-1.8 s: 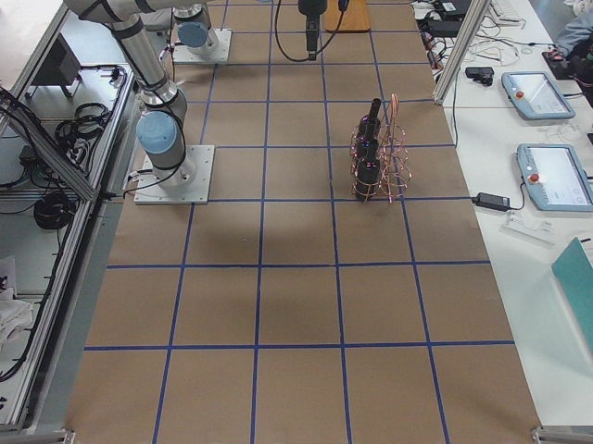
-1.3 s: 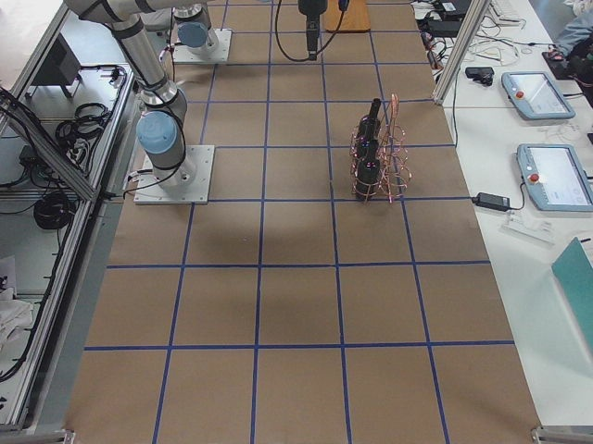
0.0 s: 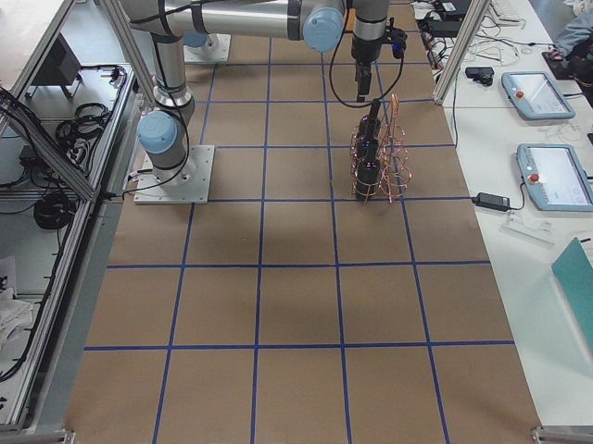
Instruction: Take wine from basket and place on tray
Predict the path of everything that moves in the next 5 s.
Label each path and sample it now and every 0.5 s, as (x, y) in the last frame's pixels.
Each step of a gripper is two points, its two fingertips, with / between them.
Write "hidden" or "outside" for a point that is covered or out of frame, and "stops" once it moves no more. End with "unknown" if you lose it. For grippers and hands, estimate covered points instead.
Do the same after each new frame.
dark wine bottle: (368, 153) (368, 153) (368, 153) (368, 153) (368, 153) (363, 141) (358, 126) (346, 111) (318, 94) (300, 84) (284, 74)
robot's right gripper: (356, 76)/(357, 95) (371, 102)/(373, 123) (372, 111)/(374, 131) (372, 117)/(373, 133) (372, 123)/(373, 130) (376, 115)/(377, 122) (368, 91)/(369, 99) (348, 72)/(348, 79) (322, 60)/(321, 66) (299, 48)/(297, 53) (286, 43)/(282, 48)

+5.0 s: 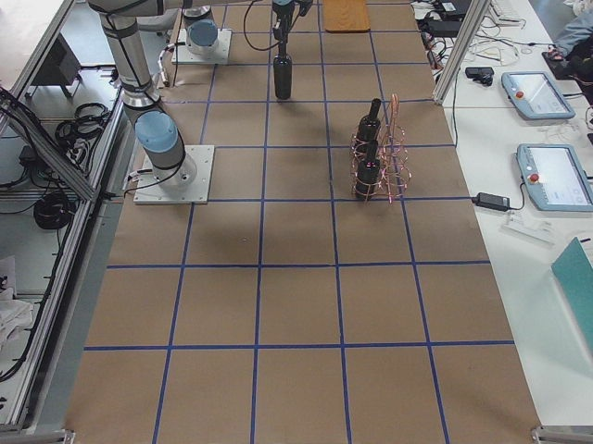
robot's right gripper: (285, 43)/(282, 48) (283, 43)/(280, 47) (281, 41)/(278, 45) (283, 39)/(280, 44) (282, 39)/(279, 43) (279, 39)/(275, 43) (279, 38)/(274, 44) (281, 29)/(272, 41) (285, 23)/(280, 37) (293, 27)/(292, 44) (299, 41)/(301, 59)

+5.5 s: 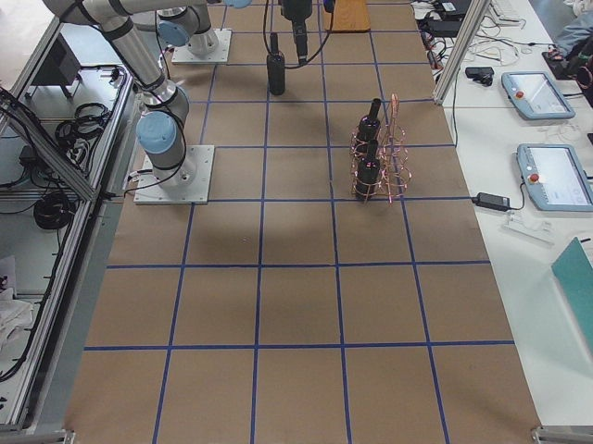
dark wine bottle: (276, 68) (276, 68) (276, 68) (276, 68) (277, 68) (295, 49) (317, 26) (335, 8) (345, 2) stops
robot's left gripper: (286, 7)/(282, 20) (278, 27)/(273, 40) (276, 33)/(271, 46) (275, 37)/(271, 47) (275, 40)/(273, 45) (285, 29)/(284, 34) outside/(314, 2) outside outside outside outside
robot's right gripper: (302, 48)/(304, 66) (315, 60)/(318, 79) (333, 56)/(336, 74) (332, 53)/(336, 71) (326, 52)/(330, 70) (318, 52)/(320, 70) stops

